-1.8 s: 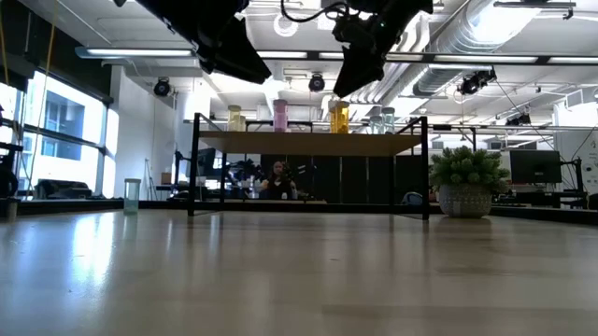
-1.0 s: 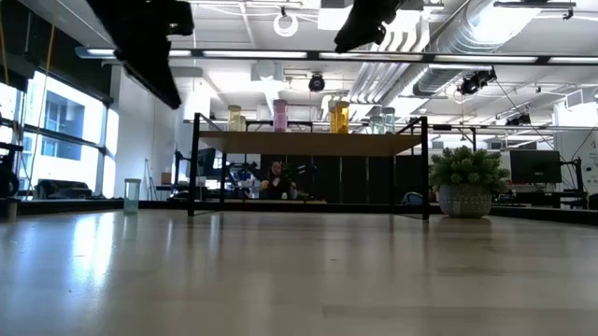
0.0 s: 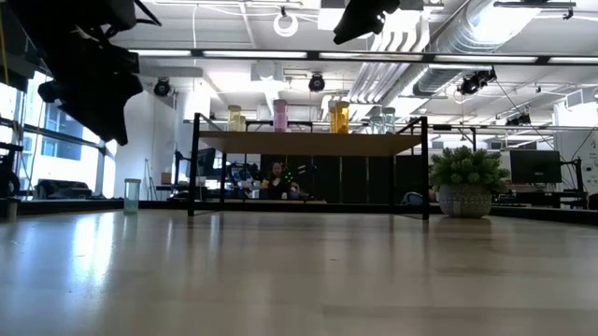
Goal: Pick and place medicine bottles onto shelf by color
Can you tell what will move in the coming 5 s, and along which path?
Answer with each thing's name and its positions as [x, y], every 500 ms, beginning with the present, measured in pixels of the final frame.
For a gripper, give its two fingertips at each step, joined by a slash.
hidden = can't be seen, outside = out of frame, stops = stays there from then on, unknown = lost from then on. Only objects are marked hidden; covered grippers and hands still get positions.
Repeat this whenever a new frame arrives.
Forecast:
translucent green medicine bottle: [132, 196] [132, 196] [132, 196] [132, 196] [132, 196] [132, 196] [131, 196] [130, 197] [131, 194] [139, 180] [157, 141]
robot's left gripper: [111, 140]/[124, 143] [111, 141]/[125, 145] [107, 175]/[126, 176] [115, 190]/[135, 190] [123, 188]/[142, 187] [124, 196]/[144, 198] [117, 206]/[137, 210] [121, 209]/[133, 212] [122, 209]/[130, 212] [133, 201]/[141, 202] [158, 158]/[165, 159]
robot's right gripper: [336, 35]/[336, 44] [336, 35]/[336, 44] [335, 34]/[335, 43] [333, 33]/[334, 42] [328, 28]/[329, 38] stops

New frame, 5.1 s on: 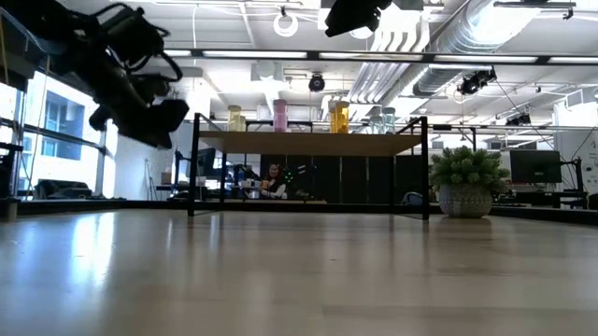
translucent green medicine bottle: [161, 132] [175, 86] [194, 46] [209, 31] [219, 54] [222, 78] [221, 103] [229, 101] [234, 97] stops
robot's left gripper: [161, 149]/[169, 149] [172, 102]/[179, 103] [202, 65]/[207, 64] [219, 50]/[222, 46] [231, 70]/[232, 65] [227, 117]/[227, 112] [224, 135]/[223, 132] [233, 127]/[231, 124] [242, 119]/[241, 117] stops
robot's right gripper: [326, 26]/[327, 36] [325, 25]/[327, 35] [319, 19]/[320, 28] outside/[303, 3] [275, 11]/[273, 22] [251, 43]/[248, 55] [231, 54]/[233, 69] [222, 66]/[225, 81] [226, 72]/[228, 86] [227, 76]/[228, 84] [230, 79]/[231, 86]

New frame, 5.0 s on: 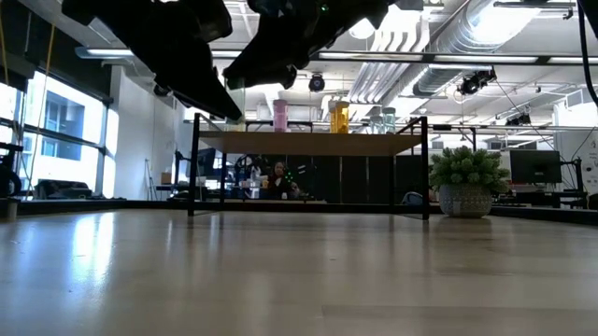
translucent green medicine bottle: [235, 96] [258, 105] [295, 80] [344, 63] [387, 81] [395, 92] [393, 113] [392, 115] stops
robot's left gripper: [241, 120]/[240, 118] [242, 125]/[242, 122] [243, 132]/[244, 130] stops
robot's right gripper: [230, 79]/[231, 86] [249, 93]/[251, 99] [283, 63]/[284, 70] [338, 50]/[339, 53] [380, 68]/[382, 72] [391, 81]/[394, 85] [387, 108]/[392, 111] [387, 109]/[392, 112] [384, 112]/[389, 115] stops

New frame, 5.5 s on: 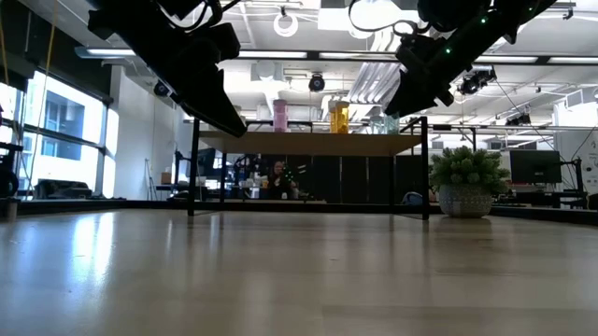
robot's left gripper: [242, 135]/[244, 133] [242, 135]/[244, 133] [242, 135]/[244, 133] [242, 135]/[244, 133] [242, 135]/[244, 133] [242, 135]/[244, 133] [242, 135]/[244, 133] [241, 134]/[243, 130] [239, 131]/[241, 126] [231, 125]/[232, 113] [220, 113]/[222, 92]
robot's right gripper: [386, 115]/[392, 119] [387, 116]/[393, 119] [388, 117]/[394, 120] [394, 115]/[400, 118] [395, 116]/[400, 121] [400, 101]/[405, 106] [420, 79]/[423, 91] [481, 75]/[482, 92] [550, 54]/[546, 76] outside outside

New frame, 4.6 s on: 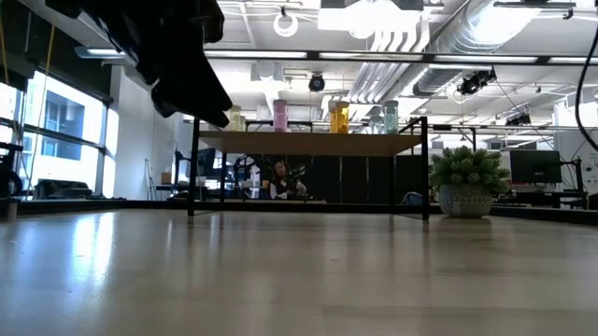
robot's left gripper: [228, 124]/[230, 110] [221, 108]/[223, 85] [223, 101]/[224, 75] [222, 101]/[225, 74] [222, 101]/[225, 74] [222, 101]/[225, 74] [222, 101]/[225, 74] [222, 101]/[225, 74] [222, 101]/[225, 74] [223, 101]/[225, 75] [213, 97]/[209, 66]

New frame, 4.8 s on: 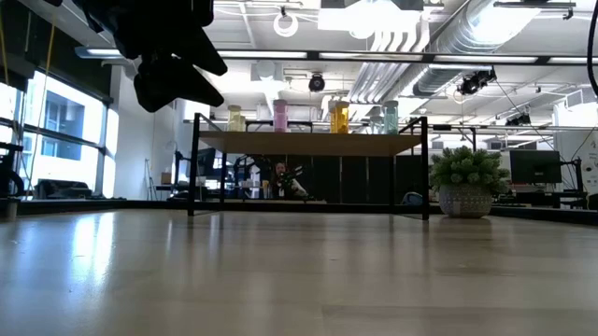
translucent yellow medicine bottle: hidden [505, 1] [386, 15] [347, 27] [306, 18] [304, 25] stops
robot's left gripper: [222, 101]/[224, 74] [209, 82]/[196, 44] [245, 46]/[228, 5] [267, 44]/[258, 10] [280, 39]/[275, 6] [292, 36]/[285, 2] [298, 69]/[292, 41] [303, 49]/[295, 16] [304, 43]/[300, 23] stops
robot's right gripper: outside outside outside/[382, 15] [345, 14]/[342, 31] [306, 1]/[305, 17] [301, 15]/[302, 29] [299, 13]/[300, 27] stops

